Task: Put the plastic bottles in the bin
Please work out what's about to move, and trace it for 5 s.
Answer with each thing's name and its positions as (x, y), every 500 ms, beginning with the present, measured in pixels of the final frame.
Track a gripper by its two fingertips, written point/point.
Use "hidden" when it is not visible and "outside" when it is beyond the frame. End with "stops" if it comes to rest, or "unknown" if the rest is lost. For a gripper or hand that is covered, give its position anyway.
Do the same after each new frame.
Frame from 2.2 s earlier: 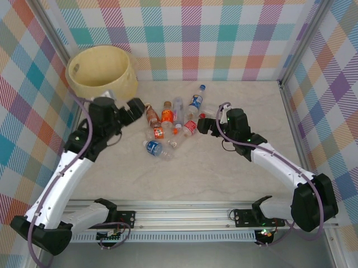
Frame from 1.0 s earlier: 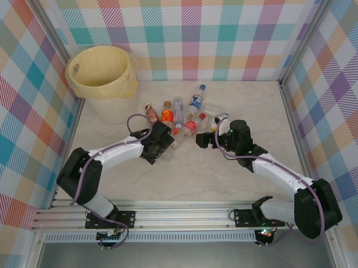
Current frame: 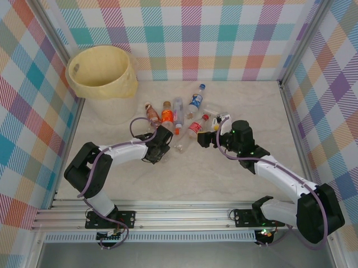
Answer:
clear bottle with blue label and white cap: (157, 152) hidden hidden (148, 77) (122, 64) (97, 51) hidden hidden hidden hidden hidden
robot's left gripper: (155, 156)/(163, 149) (149, 151)/(158, 145) (156, 117)/(167, 114) (144, 82)/(156, 81) (101, 58)/(115, 55) (94, 61)/(105, 59) (106, 66)/(119, 64) (108, 64)/(126, 59) (122, 71)/(140, 65) (146, 106)/(161, 100) (141, 120)/(156, 113)
robot's right gripper: (198, 133)/(214, 128) (196, 132)/(211, 128) (199, 123)/(214, 122) (196, 121)/(211, 118) (197, 121)/(212, 118) (197, 115)/(213, 114) (197, 116)/(213, 115) (199, 118)/(215, 118) (208, 114)/(225, 118) (206, 116)/(223, 123) (195, 127)/(209, 137)

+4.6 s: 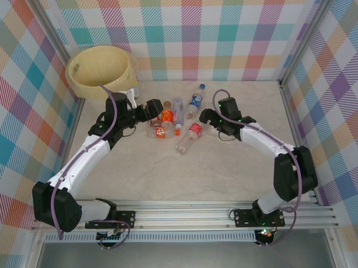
cola bottle with red label and red cap: (191, 135) (191, 135) (190, 134) (189, 131) (185, 122) (178, 115) (174, 115) (171, 115) (168, 114) (155, 106) (127, 68)
robot's left gripper: (147, 111)/(162, 105) (140, 120)/(156, 114) (139, 125)/(155, 118) (142, 129)/(158, 123) (155, 127)/(170, 126) (168, 123)/(183, 127) (169, 123)/(182, 127) (173, 124)/(181, 127) (168, 122)/(175, 124) (157, 116)/(164, 116) (130, 79)/(139, 77)
robot's right gripper: (203, 117)/(220, 125) (193, 127)/(207, 137) (190, 126)/(201, 133) (190, 126)/(198, 130) (187, 112)/(194, 116) (174, 110)/(180, 113) (171, 109)/(177, 111) (171, 108)/(179, 112) (176, 98)/(187, 103) (182, 100)/(190, 100) (188, 104)/(199, 99)

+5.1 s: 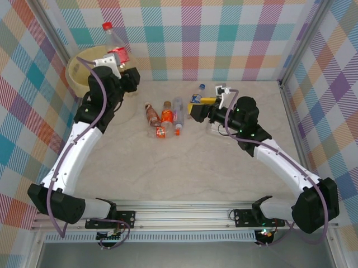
cola bottle with red label and red cap: (121, 59) (96, 48) (73, 46) (68, 56) hidden (109, 78) stops
robot's left gripper: (124, 72)/(133, 70) (98, 55)/(108, 52) (72, 55)/(82, 51) (68, 71)/(80, 64) (64, 71)/(80, 59) (76, 67)/(95, 53) (128, 106)/(147, 95) (145, 137)/(156, 121) (157, 140)/(164, 125) (155, 144)/(161, 132) (153, 145)/(160, 138)
robot's right gripper: (189, 105)/(200, 100) (194, 107)/(207, 103) (193, 108)/(207, 105) (192, 109)/(206, 107) (193, 110)/(207, 108) (196, 109)/(211, 109) (201, 107)/(217, 110) (202, 110)/(219, 113) (210, 115)/(228, 116) stops

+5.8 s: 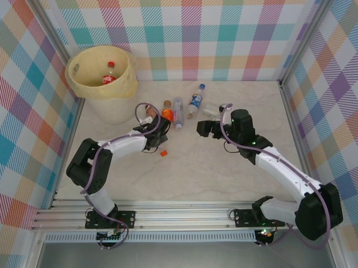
clear bottle with orange label and bright orange cap: (157, 139) (146, 109) (136, 78) (114, 54) (99, 54) (114, 70) (117, 73) (117, 73) hidden (117, 73) (117, 73)
robot's left gripper: (152, 139)/(160, 136) (155, 120)/(163, 117) (143, 83)/(152, 79) (106, 51)/(115, 47) (90, 51)/(99, 48) (107, 64)/(118, 60) (108, 64)/(126, 58) (109, 63)/(127, 55) (137, 75)/(155, 69) (142, 94)/(160, 87) (141, 105)/(158, 98)
robot's right gripper: (198, 124)/(214, 124) (192, 120)/(207, 121) (191, 112)/(205, 113) (191, 111)/(205, 111) (191, 111)/(205, 112) (193, 111)/(207, 113) (193, 111)/(208, 112) (198, 113)/(214, 115) (206, 116)/(224, 118) (219, 120)/(237, 121) (218, 120)/(235, 118)

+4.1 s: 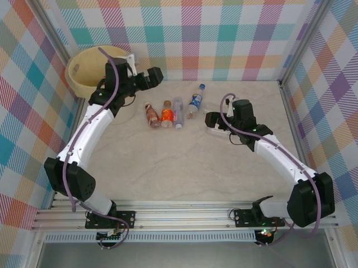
clear square bottle with white label: (220, 127) (220, 127) (220, 127) (220, 129) (220, 130) (219, 132) (218, 134) (218, 136) (212, 131) (197, 126) (188, 124)
robot's left gripper: (142, 78)/(160, 73) (142, 97)/(159, 90) (141, 105)/(158, 98) (140, 107)/(157, 99) (140, 108)/(157, 101) (136, 111)/(154, 104) (136, 112)/(154, 105) (136, 112)/(154, 105) (140, 114)/(157, 107) (161, 125)/(175, 119) (173, 123)/(186, 118)
robot's right gripper: (209, 117)/(227, 118) (220, 120)/(238, 121) (217, 121)/(233, 119) (210, 128)/(226, 128) (209, 134)/(223, 124) (210, 139)/(221, 128) (212, 146)/(224, 135) (216, 151)/(227, 142) (214, 144)/(226, 135) (192, 137)/(202, 128) (182, 138)/(192, 128)

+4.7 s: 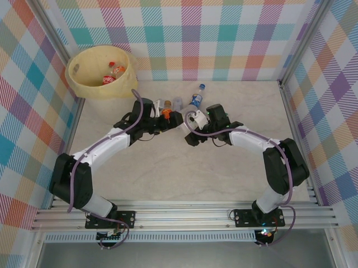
clear square bottle with white label: (189, 124) (187, 124) (185, 125) (179, 118) (150, 85) (102, 48) (89, 60) (96, 80) (96, 80) hidden (96, 80)
robot's left gripper: (169, 126)/(183, 120) (175, 121)/(186, 117) (178, 121)/(186, 118) (173, 115)/(180, 112) (139, 78)/(148, 74) (89, 50)/(101, 44) (71, 57)/(82, 52) (69, 62)/(90, 54) (83, 67)/(105, 58) (136, 83)/(157, 78) (145, 114)/(163, 107)
robot's right gripper: (186, 138)/(196, 128) (181, 139)/(190, 130) (181, 141)/(190, 132) (188, 137)/(199, 125) (197, 125)/(212, 113) (203, 114)/(221, 104) (205, 114)/(223, 105) (207, 116)/(226, 108) (209, 114)/(228, 108) (212, 111)/(232, 109) (213, 111)/(233, 110)

